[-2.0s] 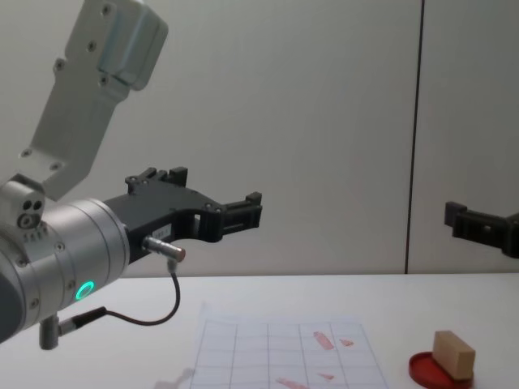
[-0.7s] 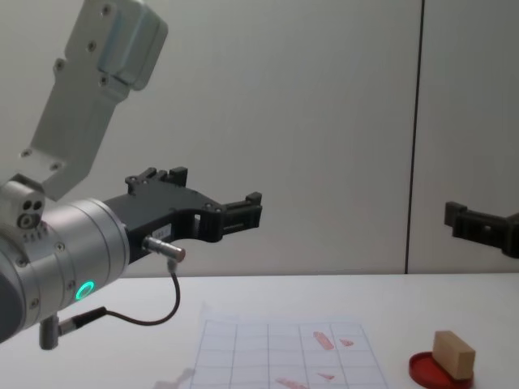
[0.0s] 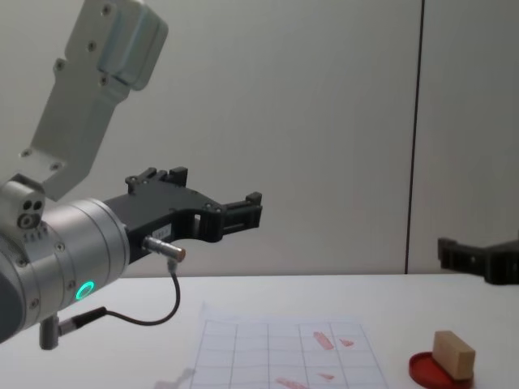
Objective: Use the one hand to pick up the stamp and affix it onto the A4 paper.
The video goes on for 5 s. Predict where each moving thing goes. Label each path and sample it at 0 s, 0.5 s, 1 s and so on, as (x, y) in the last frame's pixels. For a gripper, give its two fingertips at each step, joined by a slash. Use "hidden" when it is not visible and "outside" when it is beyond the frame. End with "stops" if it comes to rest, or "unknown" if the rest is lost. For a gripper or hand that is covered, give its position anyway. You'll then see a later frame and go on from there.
wooden block stamp: (453, 355) (453, 355) (453, 355) (453, 355) (453, 355) (453, 355) (453, 355) (455, 355) (455, 356) (456, 358) (450, 344)
robot's right gripper: (439, 245)/(514, 235) (447, 290)/outside (435, 310)/(508, 299) (427, 330)/(499, 320) (417, 344)/(487, 337) (411, 348)/(481, 343) (420, 348)/(465, 345) (435, 347)/(451, 346) (435, 349)/(451, 347) (437, 353)/(453, 352) (431, 340)/(447, 340)

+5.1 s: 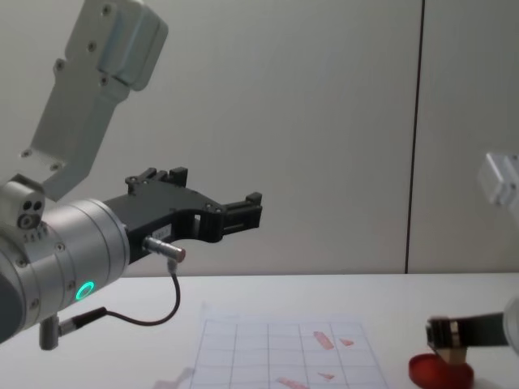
wooden block stamp: (448, 340) (412, 299) (361, 280) (335, 269) (337, 262) (335, 264) (327, 279) (311, 304) (296, 324) (294, 338) (296, 347)
robot's right gripper: (428, 331)/(444, 330) (398, 284)/(414, 284) (337, 273)/(352, 273) (314, 259)/(328, 256) (320, 259)/(332, 253) (317, 256)/(329, 251) (312, 275)/(324, 271) (292, 299)/(305, 295) (277, 319)/(291, 315) (277, 334)/(290, 330) (278, 342)/(292, 338)

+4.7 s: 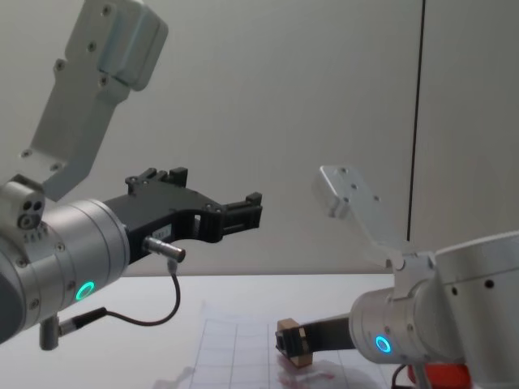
wooden block stamp: (294, 343) (297, 349) (298, 352) (299, 353) (300, 353) (300, 330) (308, 304) (352, 265) (390, 275) (425, 295) (451, 320)
robot's right gripper: (277, 337)/(291, 334) (279, 344)/(293, 341) (281, 349)/(295, 345) (283, 351)/(296, 347) (284, 352)/(297, 348) (283, 346)/(296, 342) (288, 290)/(302, 288) (335, 252)/(349, 250) (378, 268)/(392, 266) (409, 286)/(425, 284) (434, 310)/(451, 310)

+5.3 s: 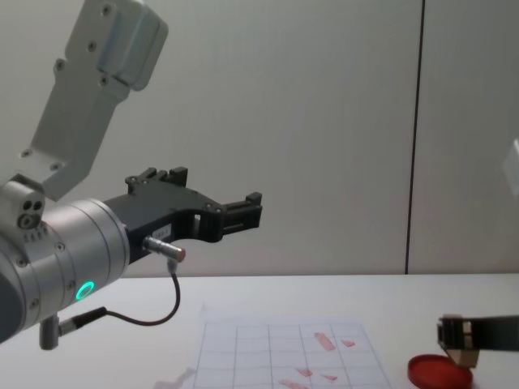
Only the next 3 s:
wooden block stamp: (459, 341) (452, 345) (446, 349) stops
robot's right gripper: (440, 332)/(457, 332) (437, 335)/(454, 335) (428, 334)/(444, 334) (412, 335)/(450, 335) (395, 322)/(462, 323) (391, 276)/(459, 280) (390, 258)/(459, 264)

